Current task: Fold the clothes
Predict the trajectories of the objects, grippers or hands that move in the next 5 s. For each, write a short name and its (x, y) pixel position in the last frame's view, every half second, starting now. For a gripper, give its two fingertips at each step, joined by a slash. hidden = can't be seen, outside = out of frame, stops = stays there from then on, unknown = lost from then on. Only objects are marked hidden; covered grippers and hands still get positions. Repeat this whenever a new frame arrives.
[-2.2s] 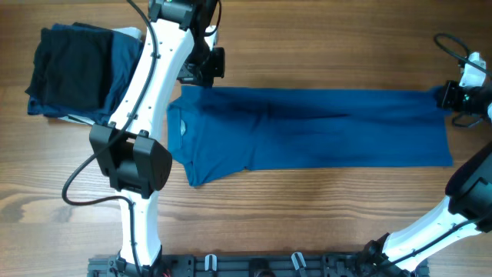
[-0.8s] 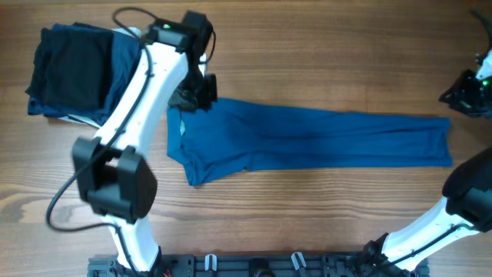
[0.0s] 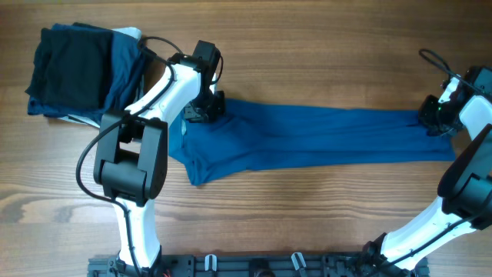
blue t-shirt: (300, 138) (299, 130) (298, 122) (301, 115) (304, 108) (306, 103) stops
robot's left gripper: (213, 121)/(214, 120) (214, 84)/(215, 84) (214, 72)/(214, 72) (239, 98)/(240, 98) (220, 63)/(220, 63) (233, 79)/(234, 79) (244, 87)/(244, 87) (243, 87)/(244, 87) (242, 87)/(242, 87) (235, 87)/(235, 87) (234, 87)/(234, 87)
robot's right gripper: (422, 118)/(427, 120) (429, 91)/(438, 95) (375, 112)/(376, 112) (370, 97)/(371, 97) (337, 79)/(343, 77) (282, 110)/(285, 104) (287, 106)/(291, 100) (284, 113)/(288, 105) (295, 128)/(300, 120) (319, 127)/(331, 125) (325, 107)/(339, 108)

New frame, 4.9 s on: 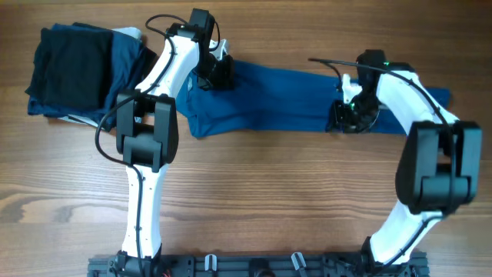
blue t-shirt: (306, 103) (306, 103) (306, 105) (309, 107) (312, 108) (315, 109) stops
robot's left gripper: (234, 87)/(234, 87) (234, 87)/(234, 87) (234, 87)/(234, 87) (234, 87)/(234, 87) (230, 83)/(230, 83) (244, 80)/(245, 80) (242, 85)/(242, 85) (242, 85)/(242, 85) (241, 85)/(242, 85) (238, 84)/(238, 84) (234, 81)/(238, 81)
robot's right gripper: (327, 129)/(342, 131) (304, 104)/(314, 97) (313, 123)/(323, 118) (330, 126)/(346, 126) (383, 101)/(408, 109) (409, 94)/(429, 102) (430, 95)/(454, 105) (433, 98)/(451, 106) (431, 127)/(431, 127) (453, 135)/(466, 147) (347, 88)/(355, 87)

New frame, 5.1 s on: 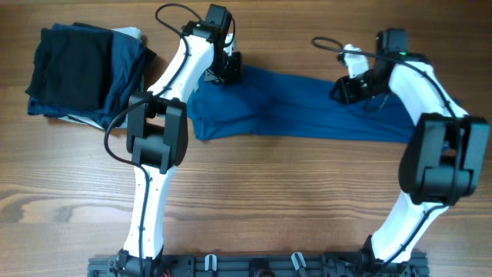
blue t-shirt: (315, 111) (311, 111) (309, 115) (308, 118) (307, 117) (307, 116) (309, 116) (314, 116) (319, 115) (308, 111) (294, 109)
robot's left gripper: (233, 81)/(240, 80) (224, 80)/(242, 78) (224, 80)/(241, 78) (223, 80)/(240, 77) (221, 80)/(238, 77) (221, 80)/(238, 77) (220, 79)/(237, 76) (194, 72)/(217, 69) (179, 78)/(197, 75) (156, 80)/(176, 74) (155, 81)/(176, 74)
robot's right gripper: (331, 95)/(337, 93) (318, 110)/(320, 110) (316, 138)/(320, 138) (310, 110)/(314, 110) (273, 111)/(276, 110) (272, 125)/(274, 124) (300, 94)/(310, 93) (420, 120)/(444, 129) (451, 125)/(452, 125) (416, 88)/(417, 88) (302, 84)/(317, 86)

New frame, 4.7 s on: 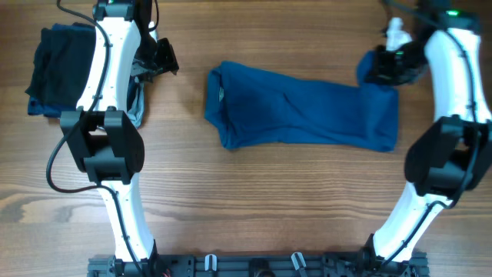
blue t-shirt: (304, 109) (291, 109) (291, 109) (298, 108) (350, 105) (322, 106) (314, 110) stops
robot's left gripper: (155, 80)/(176, 74) (155, 81)/(176, 74) (154, 80)/(177, 73) (155, 80)/(177, 73) (157, 79)/(180, 72) (157, 79)/(180, 72) (158, 79)/(181, 72) (224, 62)/(224, 62) (286, 84)/(287, 84) (277, 60)/(277, 60) (289, 136)/(289, 136)
robot's right gripper: (362, 80)/(363, 80) (313, 78)/(334, 81) (372, 118)/(389, 126) (365, 113)/(371, 116) (431, 85)/(432, 86) (325, 86)/(326, 86) (286, 98)/(287, 98) (351, 62)/(357, 62) (340, 82)/(340, 82) (351, 82)/(352, 82) (345, 131)/(345, 131)

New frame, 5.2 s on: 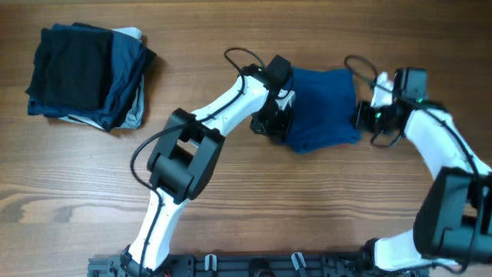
blue t-shirt: (314, 109) (314, 109) (304, 104) (205, 78) (83, 32) (87, 22) (85, 53) (82, 67) (79, 75) stops
robot's left gripper: (286, 138)/(286, 138) (265, 101)/(298, 101) (281, 105)/(281, 105) (189, 11)/(190, 11) outside (60, 10)/(60, 10) (73, 89)/(73, 89) (46, 51)/(46, 50) (82, 40)/(82, 40) outside (49, 3)/outside
robot's right gripper: (351, 118)/(354, 119) (437, 88)/(471, 110) (437, 87)/(471, 109) (437, 87)/(471, 109) (437, 87)/(471, 109) (437, 87)/(471, 109) (437, 87)/(471, 109) (437, 87)/(471, 109) (437, 87)/(471, 109) (437, 87)/(471, 109) (403, 63)/(457, 68)

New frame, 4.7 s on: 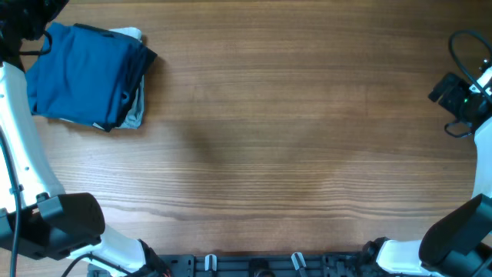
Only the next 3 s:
robot's left gripper: (49, 3)/outside (49, 4)/outside (48, 4)/outside (48, 4)/outside (88, 16)/outside (117, 137)/(153, 130) (119, 151)/(156, 144)
robot's right gripper: (437, 87)/(471, 109) (412, 163)/(476, 150) (352, 138)/(393, 133) (346, 143)/(384, 140) stops

